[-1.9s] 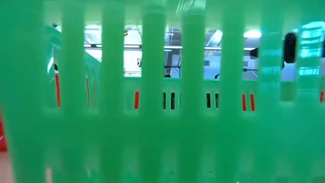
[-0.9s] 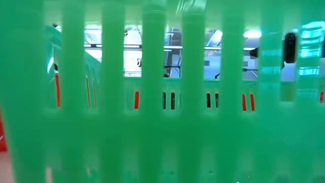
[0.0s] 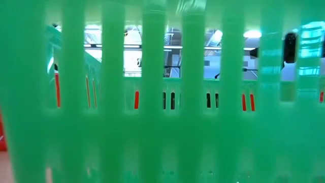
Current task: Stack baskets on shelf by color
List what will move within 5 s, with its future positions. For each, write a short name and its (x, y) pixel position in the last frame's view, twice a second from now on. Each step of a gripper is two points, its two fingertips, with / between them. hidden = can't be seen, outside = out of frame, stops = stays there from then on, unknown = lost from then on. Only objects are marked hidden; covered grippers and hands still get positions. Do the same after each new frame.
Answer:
right gripper: (249, 52)/(250, 54) (249, 52)/(250, 54) (249, 52)/(250, 54) outside outside outside outside (281, 69)/(288, 70) (276, 87)/(290, 88) (274, 93)/(290, 94) outside

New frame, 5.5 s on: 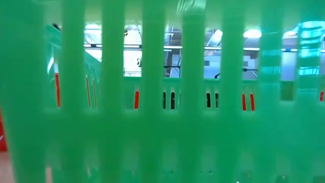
right gripper: outside outside (189, 87)/(201, 87) (191, 91)/(202, 91) (191, 88)/(202, 88) (191, 77)/(201, 77) (193, 78)/(203, 78) (196, 87)/(206, 87) (200, 93)/(211, 93) (196, 88)/(207, 88) (202, 94)/(212, 94)

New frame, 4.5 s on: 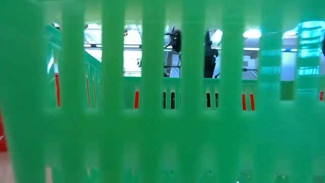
left gripper: outside outside outside (95, 44)/(99, 42) (93, 55)/(103, 53) (91, 74)/(109, 71) (92, 82)/(111, 80) (92, 84)/(112, 82) (100, 86)/(117, 84) (103, 91)/(117, 89) (103, 94)/(113, 93)
right gripper: (196, 88)/(207, 88) (202, 94)/(212, 94) (211, 59)/(213, 59) outside outside outside outside outside outside outside outside

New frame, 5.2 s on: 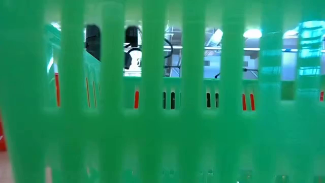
green plastic basket: hidden hidden hidden hidden (151, 67) (152, 72) (152, 72) (152, 58) (145, 60) (141, 66) (148, 74)
left gripper: (104, 95)/(112, 94) (107, 95)/(110, 95) (116, 83)/(119, 83) (125, 72)/(128, 70) (135, 60)/(137, 58) (136, 64)/(139, 63) (137, 63)/(140, 63) (137, 47)/(140, 47) (133, 50)/(136, 50) (135, 56)/(138, 56) (146, 63)/(149, 63)

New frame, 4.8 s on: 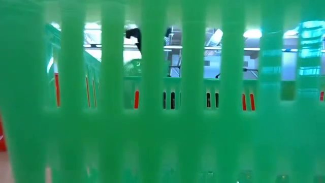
green plastic basket: (146, 71) (151, 77) (147, 83) hidden hidden hidden hidden hidden hidden hidden hidden
left gripper: (144, 60)/(146, 60) (150, 67)/(152, 67) (145, 74)/(147, 73) (147, 82)/(150, 82) (147, 88)/(153, 88) (147, 86)/(159, 86) (152, 80)/(165, 81) (157, 86)/(167, 87) (179, 79)/(188, 79) (177, 82)/(183, 82) (173, 86)/(178, 86)

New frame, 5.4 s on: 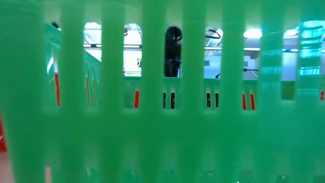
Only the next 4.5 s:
left gripper: (168, 89)/(175, 89) (163, 84)/(169, 85) (157, 80)/(164, 81) (158, 84)/(165, 85) (160, 87)/(167, 88) (160, 87)/(167, 88) (157, 81)/(164, 82) (153, 73)/(159, 75) (151, 72)/(157, 74) (150, 72)/(156, 73)

